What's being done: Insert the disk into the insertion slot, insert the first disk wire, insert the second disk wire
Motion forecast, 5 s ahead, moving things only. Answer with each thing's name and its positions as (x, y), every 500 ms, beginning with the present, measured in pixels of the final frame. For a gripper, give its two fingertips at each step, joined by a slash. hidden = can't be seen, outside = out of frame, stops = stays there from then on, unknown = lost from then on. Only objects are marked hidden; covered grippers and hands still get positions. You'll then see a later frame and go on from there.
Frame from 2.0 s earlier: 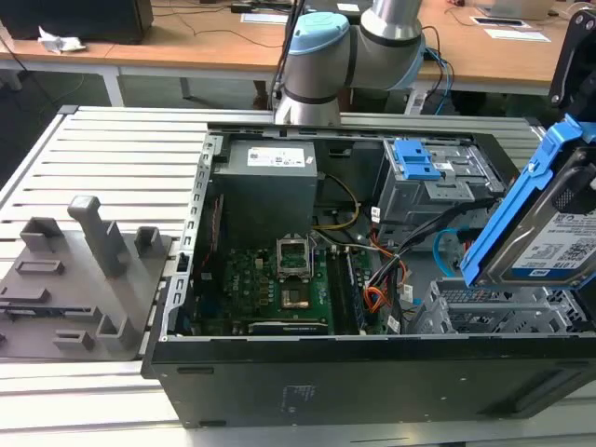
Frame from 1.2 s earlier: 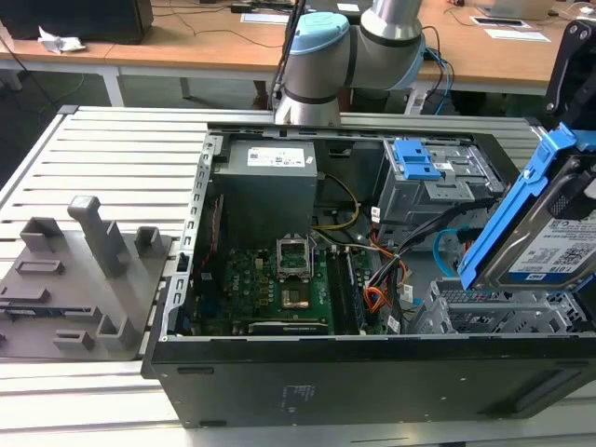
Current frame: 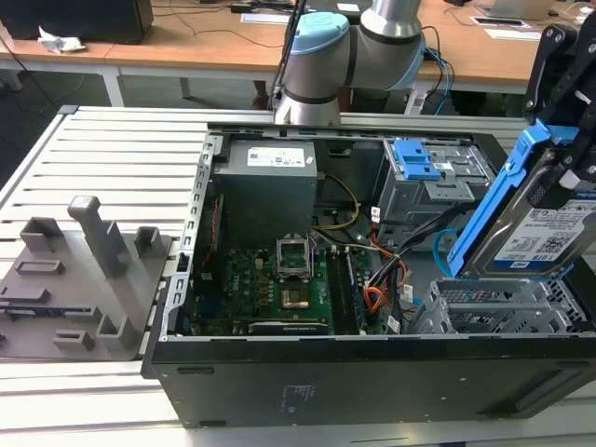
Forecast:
hard disk in blue caddy: (548, 206) (547, 199) (548, 195) (550, 194) (547, 197) (544, 200) (542, 205) (540, 213) (539, 221) (537, 229) (533, 236)
gripper: (526, 179)/(543, 202) (520, 169)/(536, 191) (527, 166)/(544, 187) (527, 166)/(544, 187) (526, 166)/(543, 188) (525, 169)/(541, 190) (520, 176)/(536, 198) (518, 182)/(534, 204) (522, 193)/(539, 216) (518, 202)/(534, 225) (513, 209)/(529, 232)

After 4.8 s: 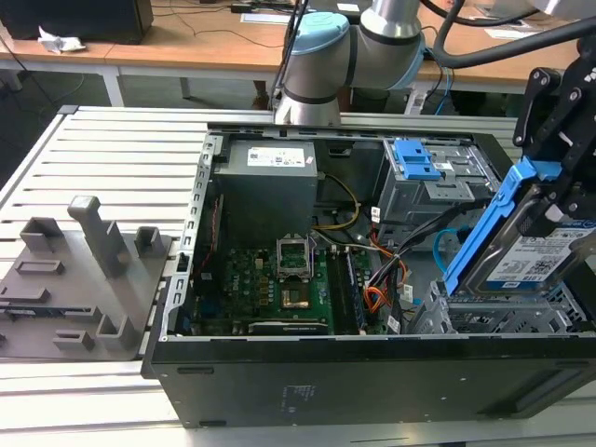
hard disk in blue caddy: (535, 233) (529, 241) (525, 247) (522, 250) (520, 253) (517, 257) (516, 260) (503, 276) (484, 302) (472, 318) (472, 318)
gripper: (515, 206)/(531, 229) (511, 213)/(526, 237) (508, 218)/(523, 241) (506, 221)/(520, 244) (503, 224)/(518, 248) (500, 229)/(514, 253) (498, 232)/(512, 256) (498, 232)/(511, 256) (496, 229)/(513, 259) (498, 234)/(510, 255) (504, 244)/(504, 245)

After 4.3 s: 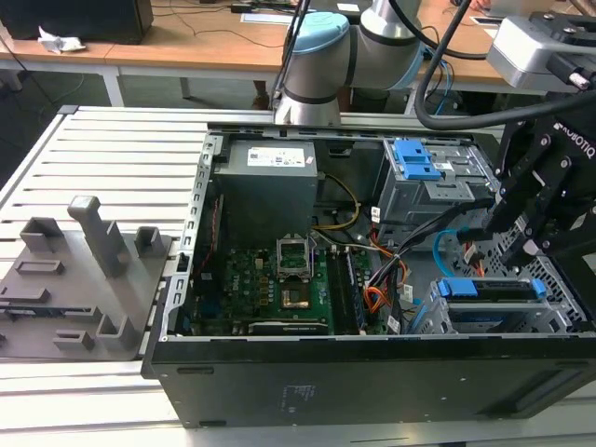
gripper: (496, 229)/(513, 259) (502, 242)/(505, 247) (503, 245)/(504, 245) (506, 244)/(507, 245) (514, 241)/(515, 242) (511, 247)/(511, 247) (505, 255)/(505, 255) (500, 262)/(500, 263) (497, 266)/(497, 267) stops

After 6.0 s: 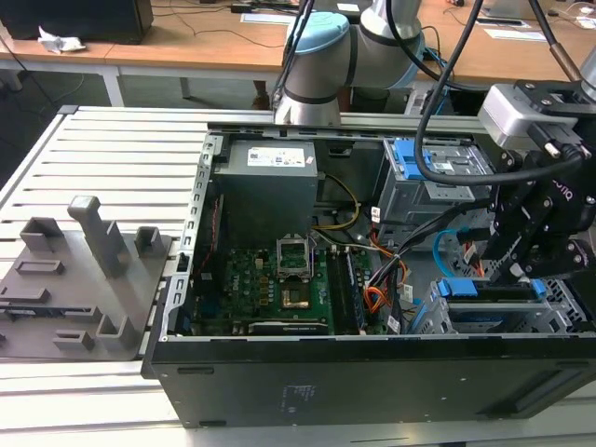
gripper: (491, 256)/(503, 278) (498, 256)/(510, 278) (517, 255)/(530, 276) (517, 255)/(530, 276) (520, 252)/(533, 273) (525, 245)/(538, 267) (525, 244)/(538, 266) (515, 230)/(528, 250) (509, 220)/(521, 239) (506, 219)/(518, 237) (500, 214)/(511, 233)

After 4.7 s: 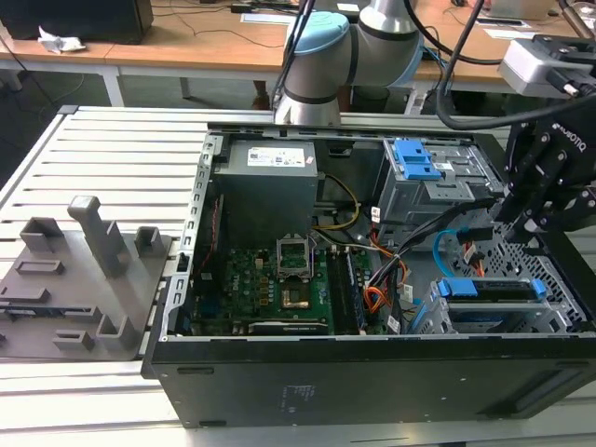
gripper: (504, 218)/(515, 237) (498, 211)/(509, 229) (495, 213)/(506, 231) (490, 217)/(500, 235) (480, 217)/(489, 234) (474, 224)/(483, 241) (477, 229)/(480, 236) (477, 230)/(480, 235) (483, 230)/(486, 234) (485, 230)/(487, 235) (490, 241)/(493, 245)

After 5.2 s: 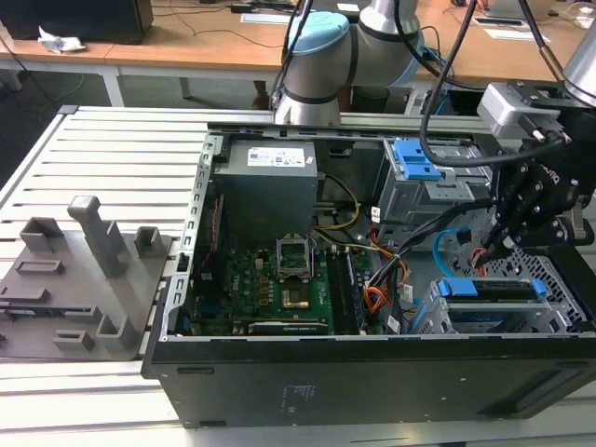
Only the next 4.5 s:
red-orange power cable with black connector: (481, 259) (489, 268) (493, 272) stops
gripper: (494, 247)/(497, 252) (504, 266)/(508, 271) (509, 270)/(512, 275) (507, 273)/(511, 278) (510, 273)/(513, 278) (509, 275)/(512, 281) (508, 276)/(511, 281) (508, 272)/(514, 283) (520, 256)/(528, 267) (526, 249)/(533, 261)

